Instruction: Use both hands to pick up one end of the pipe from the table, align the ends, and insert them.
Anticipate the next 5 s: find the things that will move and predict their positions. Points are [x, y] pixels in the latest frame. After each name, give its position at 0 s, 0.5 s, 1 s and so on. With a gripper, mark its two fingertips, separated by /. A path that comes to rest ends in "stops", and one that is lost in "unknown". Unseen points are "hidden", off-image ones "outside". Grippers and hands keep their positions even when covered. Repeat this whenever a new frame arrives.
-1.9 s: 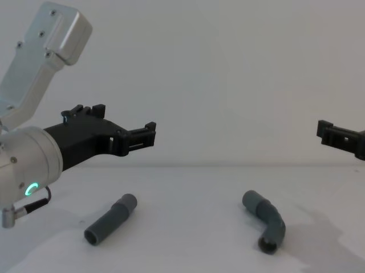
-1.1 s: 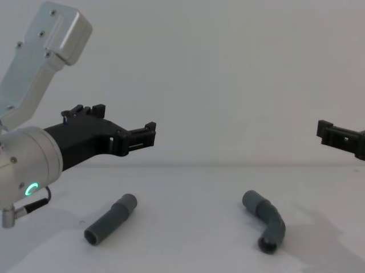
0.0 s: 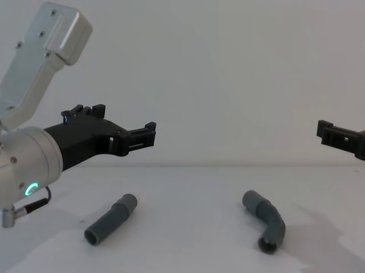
left gripper: [152, 131]/[100, 112] [152, 131]/[100, 112] [152, 131]/[100, 112] [153, 127]/[103, 111] [147, 134]/[99, 124] [146, 159]/[99, 151] [143, 178]/[99, 169] [143, 188]/[99, 179] [144, 198]/[101, 188] [143, 204]/[100, 195] [140, 213]/[98, 203]
right gripper: [322, 129]/[364, 114] [322, 129]/[364, 114] [322, 129]/[364, 114] [317, 129]/[364, 116] [294, 135]/[345, 123] [273, 155]/[322, 143] [254, 170]/[301, 159] [241, 181]/[287, 168] [237, 190]/[282, 176] [239, 199]/[283, 185] [240, 208]/[283, 194]

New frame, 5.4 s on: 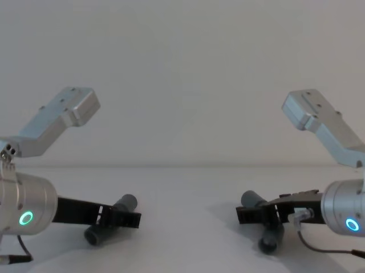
gray hose with white connector: [112, 219] [114, 218] [114, 217] [114, 216] [112, 216] [113, 217] [113, 217] [113, 216] [116, 209] [125, 185] [136, 153]
bent gray corrugated hose: [268, 220] [268, 220] [266, 219] [265, 218] [265, 218] [266, 218] [269, 217] [271, 216] [272, 206] [278, 174] [289, 139]
left gripper: [137, 220]/[96, 210] [138, 222]/[98, 212] [134, 220]/[102, 212] [131, 219]/[106, 212] [128, 218]/[110, 213] [125, 217]/[112, 213] [124, 218]/[113, 213] [124, 218]/[113, 213] [127, 211]/[116, 205] [135, 190]/[122, 180] [141, 160]/[130, 146]
right gripper: [241, 215]/[283, 201] [242, 214]/[285, 201] [241, 212]/[285, 200] [241, 210]/[284, 198] [244, 209]/[281, 198] [250, 207]/[275, 199] [254, 206]/[271, 199] [255, 205]/[270, 199] [257, 194]/[271, 188] [263, 162]/[277, 154] [273, 127]/[286, 117]

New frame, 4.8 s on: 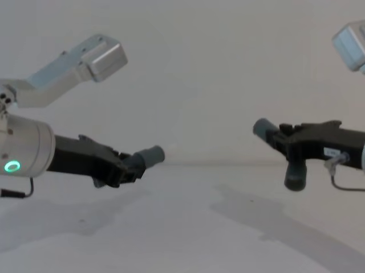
gray hose with white connector: [133, 165] [140, 136] [137, 118] [133, 109] [138, 105] [149, 98] [154, 97] [156, 96] stops
bent gray corrugated hose: [285, 150] [295, 123] [297, 118] [299, 125] [297, 129] [280, 130] [274, 131] [270, 133] [272, 133] [273, 134] [273, 123]
left gripper: [140, 171]/[128, 159] [144, 143]/[135, 128] [141, 128]/[137, 108] [136, 119]/[137, 96] [142, 116]/[143, 92] [154, 111]/[155, 85] [158, 109]/[159, 83] [160, 108]/[161, 82] stops
right gripper: [270, 138]/[284, 129] [277, 110]/[289, 98] [276, 106]/[285, 89] [279, 118]/[285, 96] [277, 125]/[282, 102] [260, 125]/[265, 102] [254, 128]/[257, 106] [250, 132]/[253, 110] [253, 133]/[255, 111] [255, 134]/[256, 113] [257, 123]/[259, 102]

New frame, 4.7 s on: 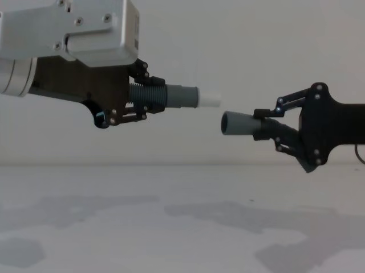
bent gray corrugated hose: [273, 134] [274, 115] [273, 108] [273, 107] [273, 115] [273, 121] [274, 113] [274, 106] [274, 109] [272, 108] [270, 108]
right gripper: [256, 135]/[257, 114] [258, 114]/[260, 93] [258, 108]/[260, 87] [258, 106]/[260, 85] [257, 115]/[258, 94] [256, 121]/[257, 101] [256, 113]/[257, 93] [256, 106]/[257, 85] [255, 108]/[256, 87] [253, 108]/[254, 87] [251, 108]/[251, 87]

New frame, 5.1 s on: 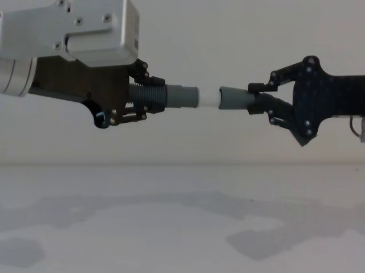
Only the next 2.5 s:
bent gray corrugated hose: [270, 109] [268, 107] [265, 105] [262, 110] [258, 115] [255, 119]
right gripper: [251, 109]/[251, 88] [248, 108]/[248, 87] [245, 104]/[245, 85] [245, 101]/[245, 87] [246, 98]/[246, 88] [246, 96]/[246, 89]

